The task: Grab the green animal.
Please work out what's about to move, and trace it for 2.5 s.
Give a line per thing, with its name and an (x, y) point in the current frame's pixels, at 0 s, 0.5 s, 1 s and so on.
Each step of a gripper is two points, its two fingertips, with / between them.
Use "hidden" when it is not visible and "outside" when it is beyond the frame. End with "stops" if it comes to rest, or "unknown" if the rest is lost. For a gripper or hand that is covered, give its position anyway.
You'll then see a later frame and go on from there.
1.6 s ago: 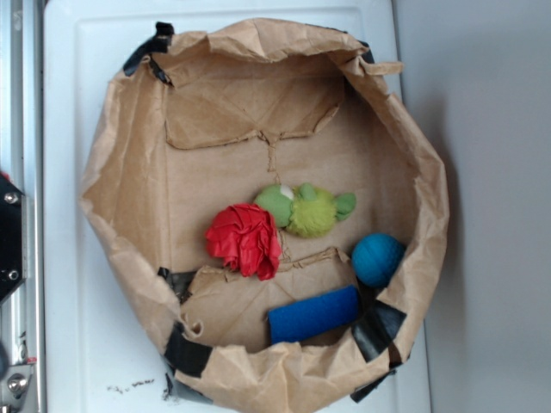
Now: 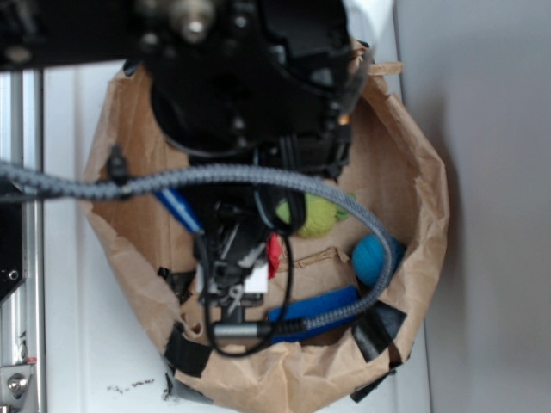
green plush animal: (303, 210) (303, 210) (303, 210) (303, 210) (284, 211) (271, 210)
red crumpled paper ball: (244, 240) (244, 240) (244, 240) (240, 237) (202, 228) (201, 211)
black robot gripper: (211, 202)/(271, 206) (239, 201)/(299, 202) (260, 206)/(318, 202) (270, 212)/(324, 205) (238, 213)/(288, 208) (213, 202)/(265, 201)

